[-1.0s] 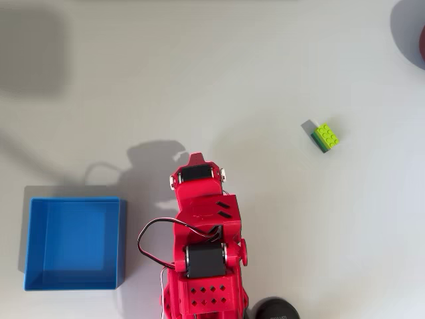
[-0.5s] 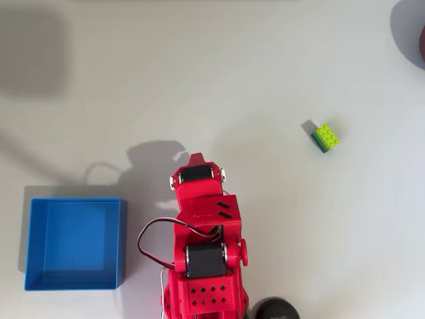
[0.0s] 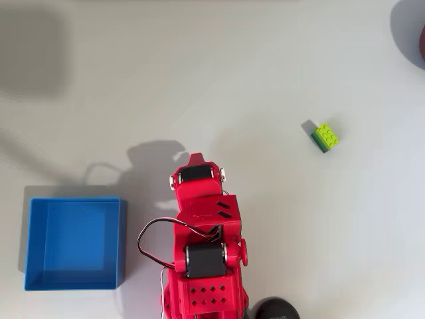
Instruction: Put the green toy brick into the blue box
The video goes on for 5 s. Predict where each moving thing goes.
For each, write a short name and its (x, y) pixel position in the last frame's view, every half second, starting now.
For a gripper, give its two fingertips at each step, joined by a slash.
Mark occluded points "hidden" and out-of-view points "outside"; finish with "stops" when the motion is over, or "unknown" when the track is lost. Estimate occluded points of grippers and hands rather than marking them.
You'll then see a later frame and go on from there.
red robot gripper: (196, 154)/(197, 161) (197, 150)/(198, 157) (225, 95)/(224, 102) (265, 105)/(258, 118) (305, 114)/(292, 134) (338, 121)/(320, 146) (333, 128)/(317, 149) (328, 134)/(320, 145) (274, 106)/(271, 119) (172, 122)/(175, 134) (84, 189)/(94, 198)

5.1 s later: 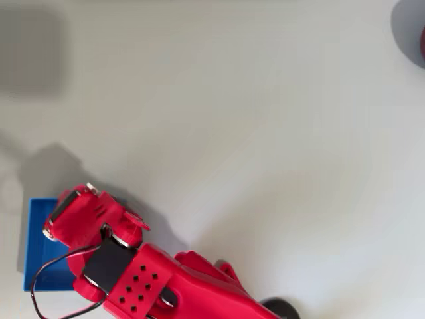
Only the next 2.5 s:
red robot gripper: (69, 211)/(80, 219) (54, 232)/(71, 240) (35, 219)/(57, 231) (122, 139)/(128, 148) (198, 140)/(199, 147) (198, 156)/(199, 163)

